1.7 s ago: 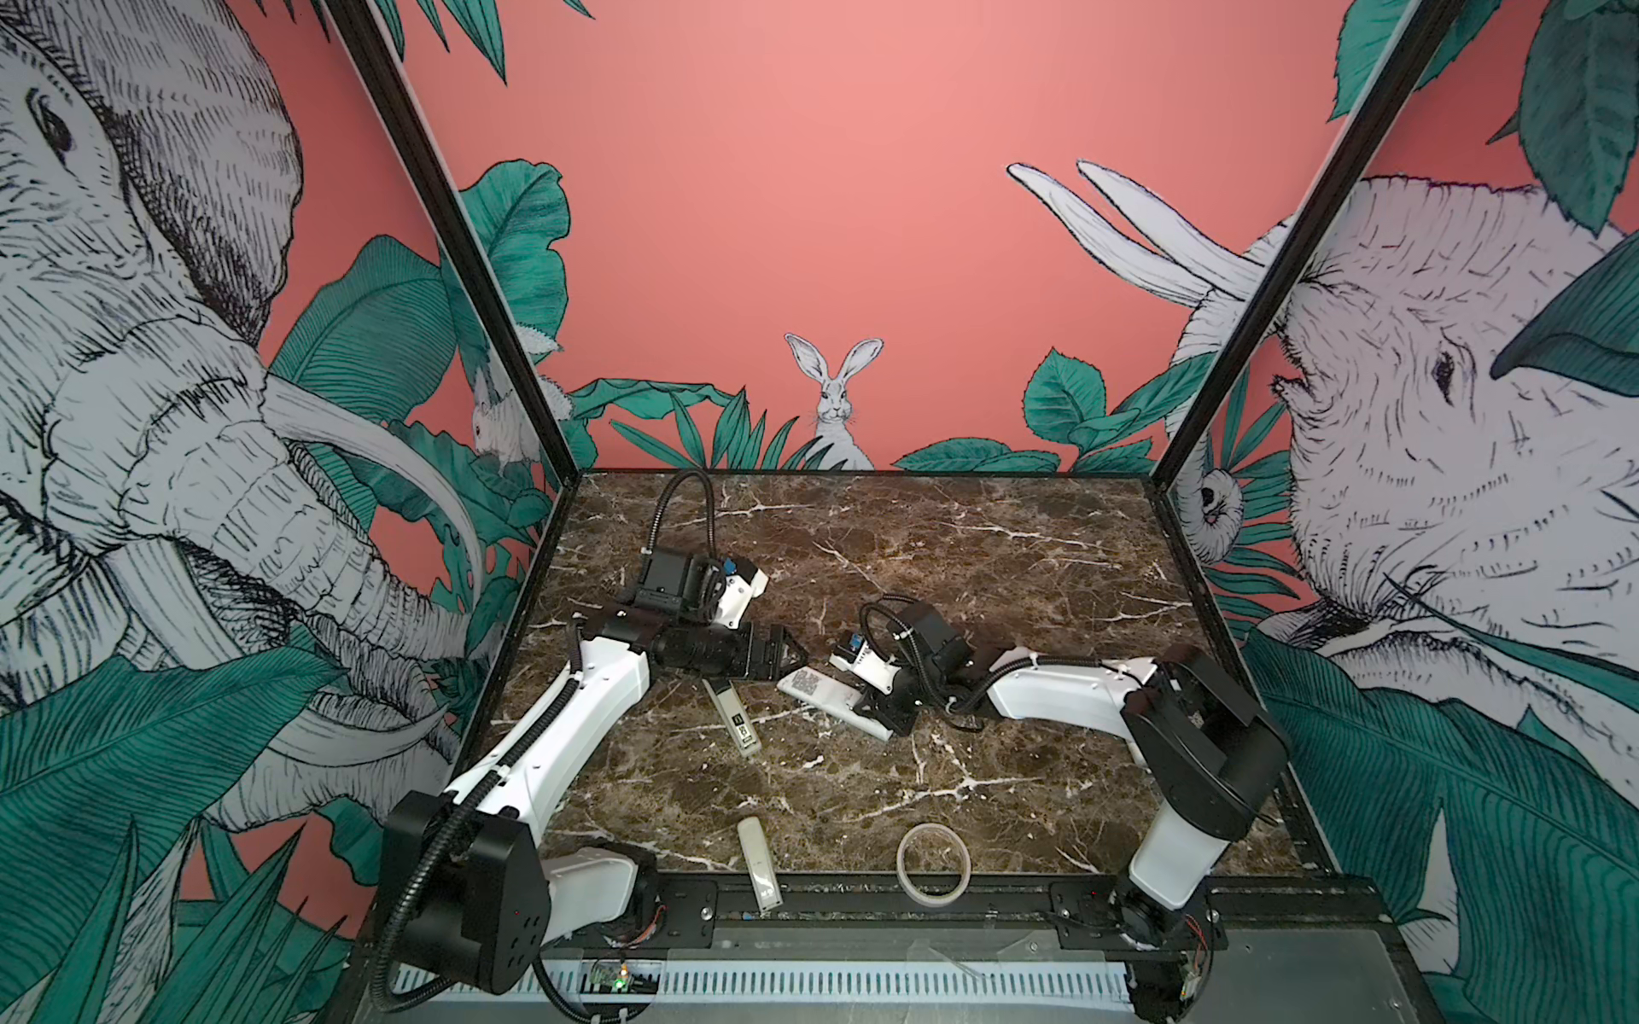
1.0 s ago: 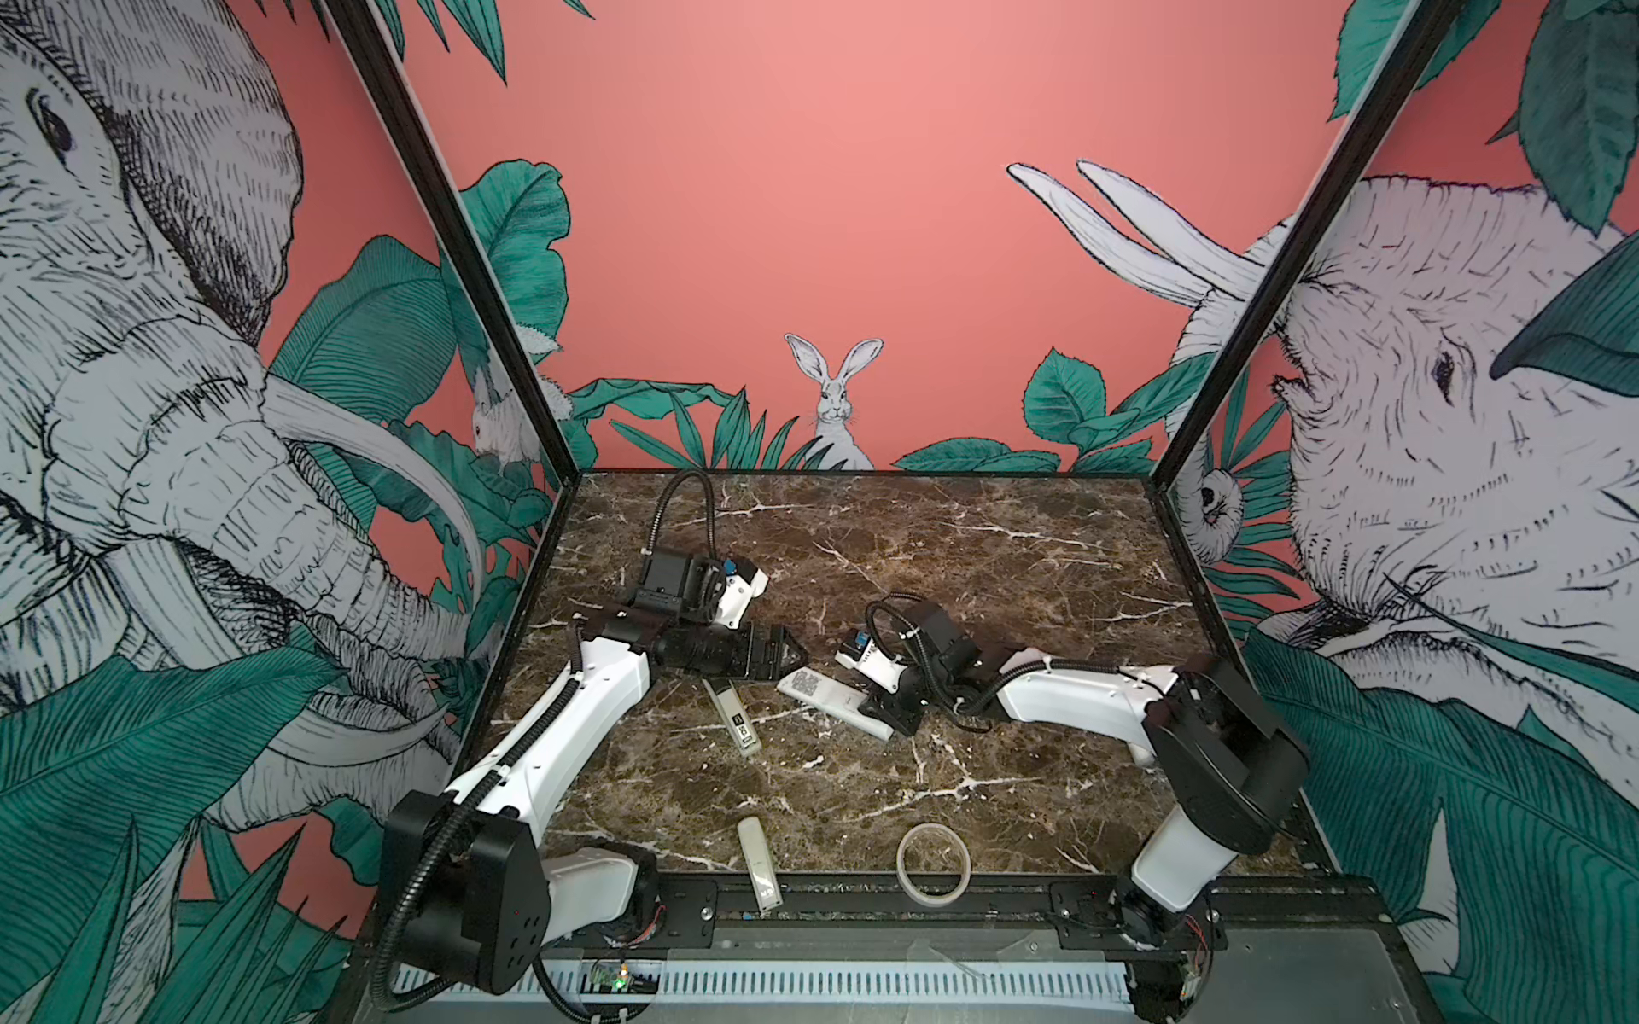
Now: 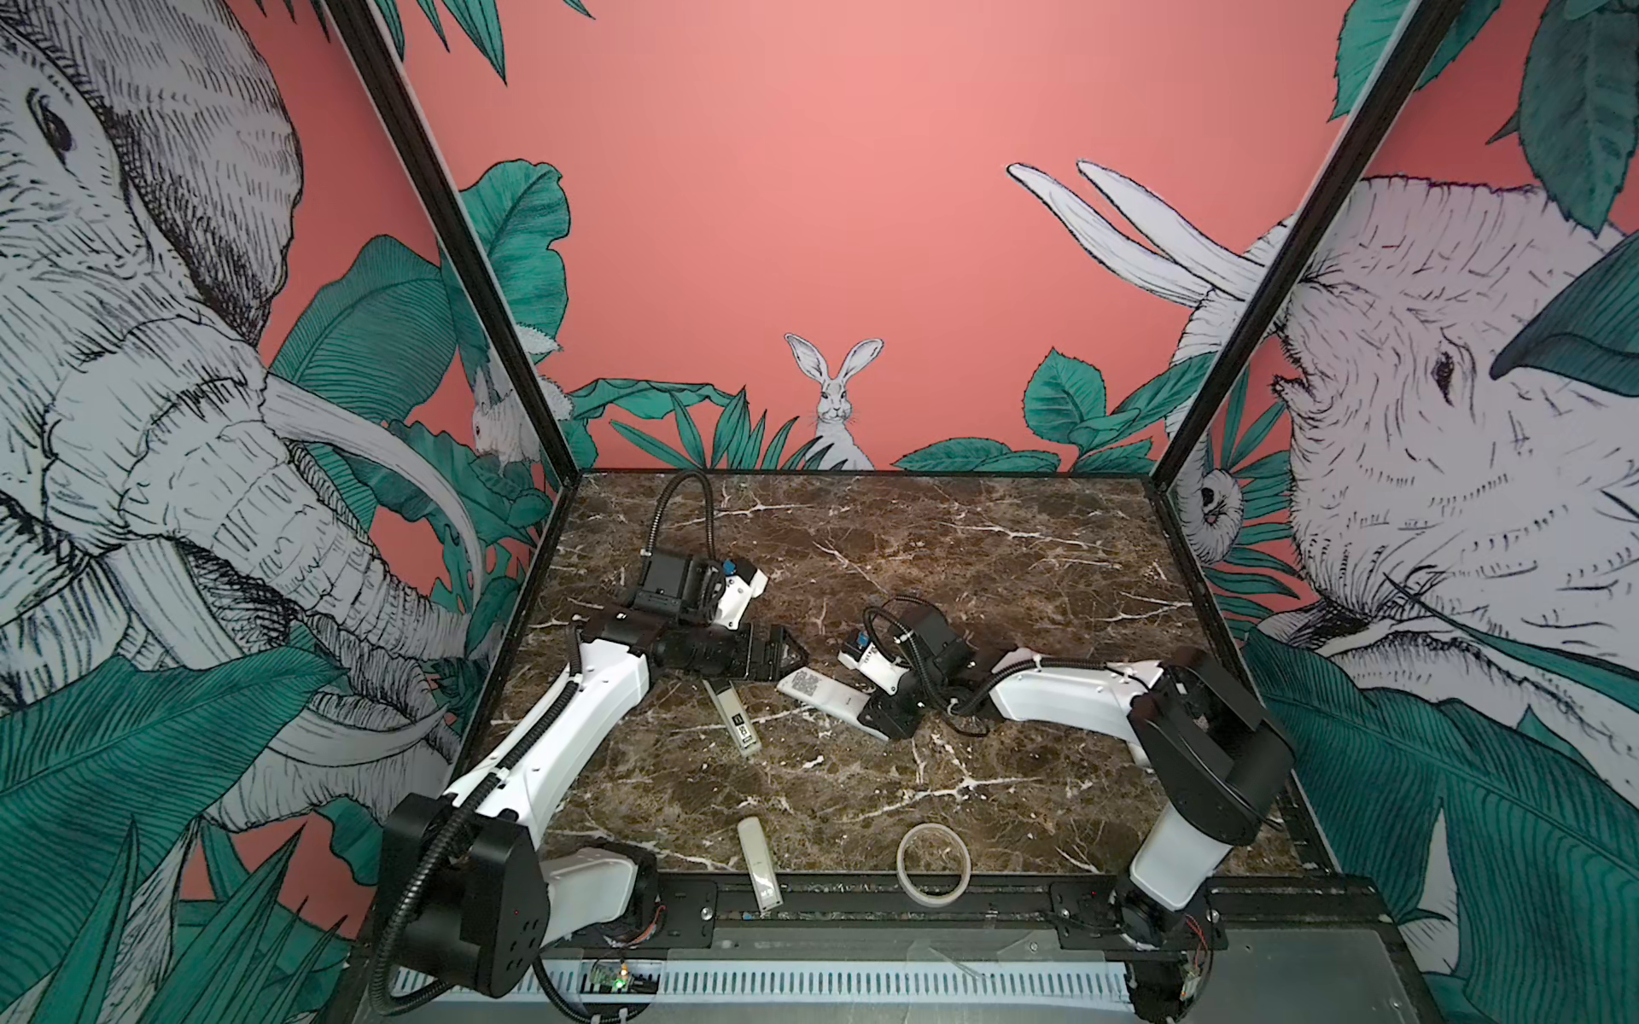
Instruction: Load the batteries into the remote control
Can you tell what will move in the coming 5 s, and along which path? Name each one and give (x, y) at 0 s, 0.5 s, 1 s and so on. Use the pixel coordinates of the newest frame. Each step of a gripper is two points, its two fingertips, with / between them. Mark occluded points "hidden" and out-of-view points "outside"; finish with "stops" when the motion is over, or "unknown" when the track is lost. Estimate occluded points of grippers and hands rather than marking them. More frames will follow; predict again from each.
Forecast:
white remote control with buttons: (835, 701) (835, 701) (839, 696) (854, 628) (872, 591) (872, 588) (872, 590) (868, 598) (850, 624) (841, 643) (838, 655)
robot's left gripper: (758, 659)/(807, 659) (758, 659)/(806, 659) (758, 658)/(806, 658) (778, 637)/(818, 645) (828, 590)/(852, 615) (859, 566)/(873, 598) (869, 552)/(875, 571) (872, 558)/(877, 575) (848, 592)/(867, 601) (832, 630)/(861, 632) (829, 635)/(858, 634)
robot's right gripper: (859, 722)/(877, 695) (858, 733)/(879, 702) (855, 724)/(872, 702) (863, 665)/(882, 650) (887, 632)/(896, 620) (883, 633)/(882, 626) (884, 638)/(880, 631) (885, 641)/(882, 629) (902, 686)/(935, 665) (926, 730)/(972, 707) (900, 759)/(944, 723)

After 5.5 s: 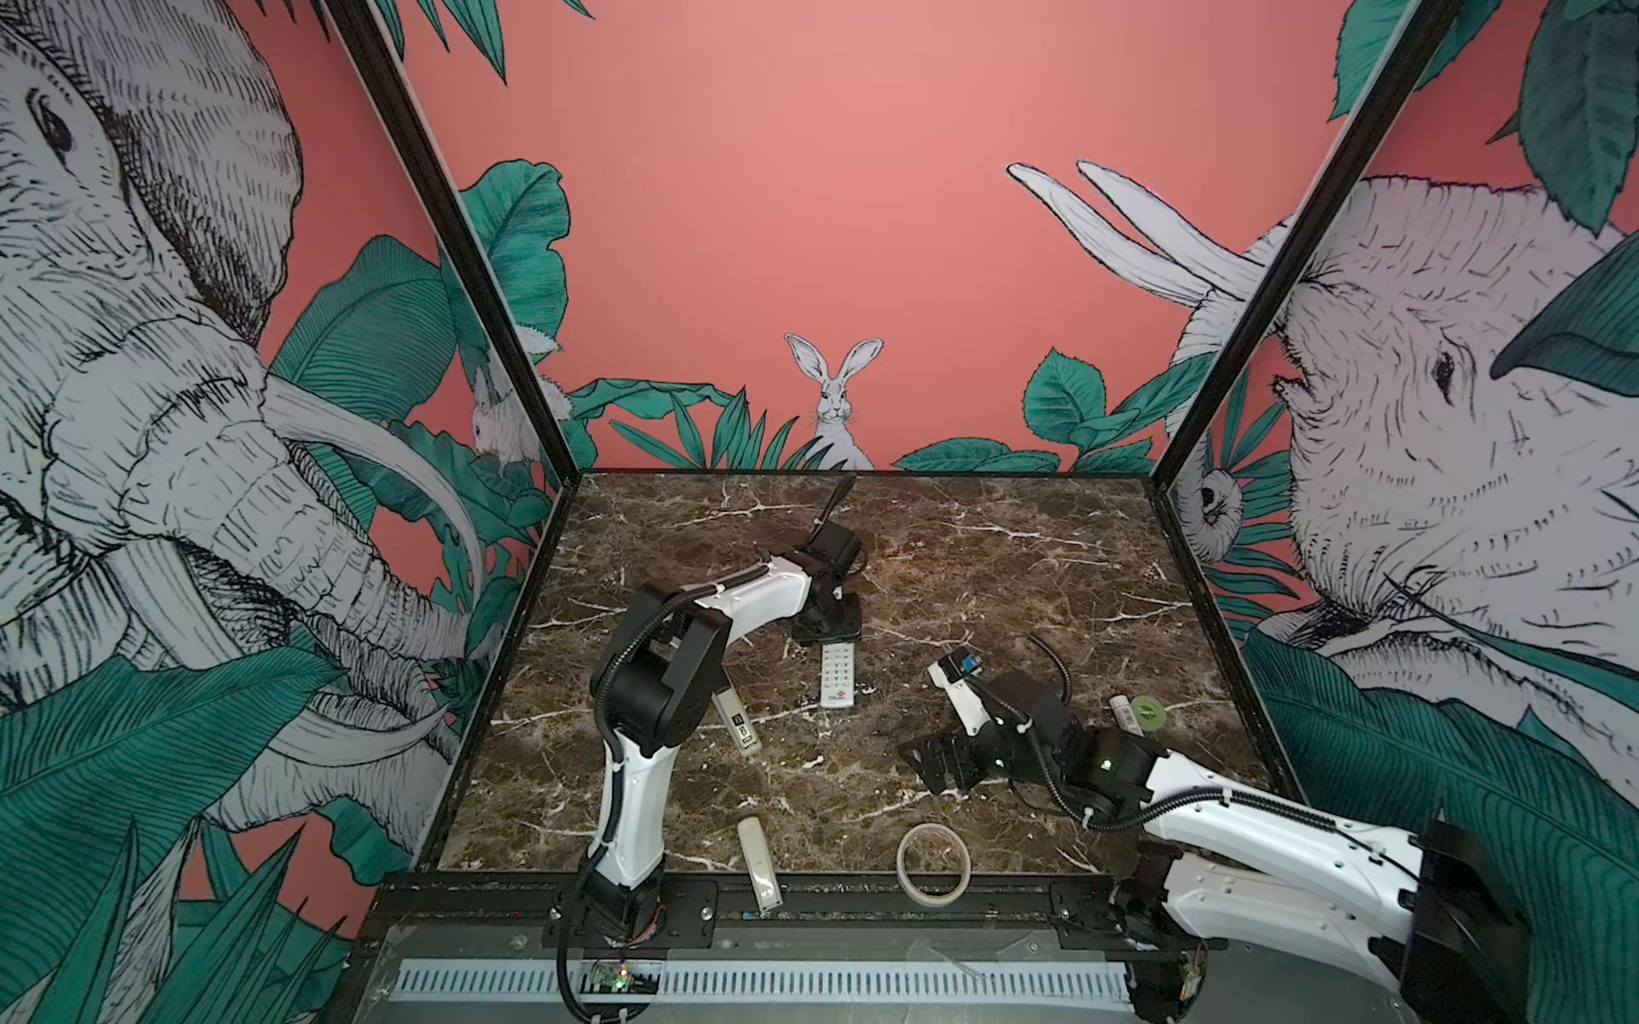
robot's left gripper: (827, 638)/(856, 635) (819, 631)/(863, 628) (732, 540)/(798, 545) (604, 573)/(674, 576) (598, 622)/(665, 618) (622, 616)/(687, 617) (631, 603)/(695, 606) stops
robot's right gripper: (899, 749)/(949, 718) (899, 749)/(949, 720) (902, 735)/(956, 703) (971, 657)/(1032, 630) (1008, 661)/(1068, 634) (1005, 641)/(1066, 619) (1034, 621)/(1100, 612) (1060, 604)/(1125, 605) stops

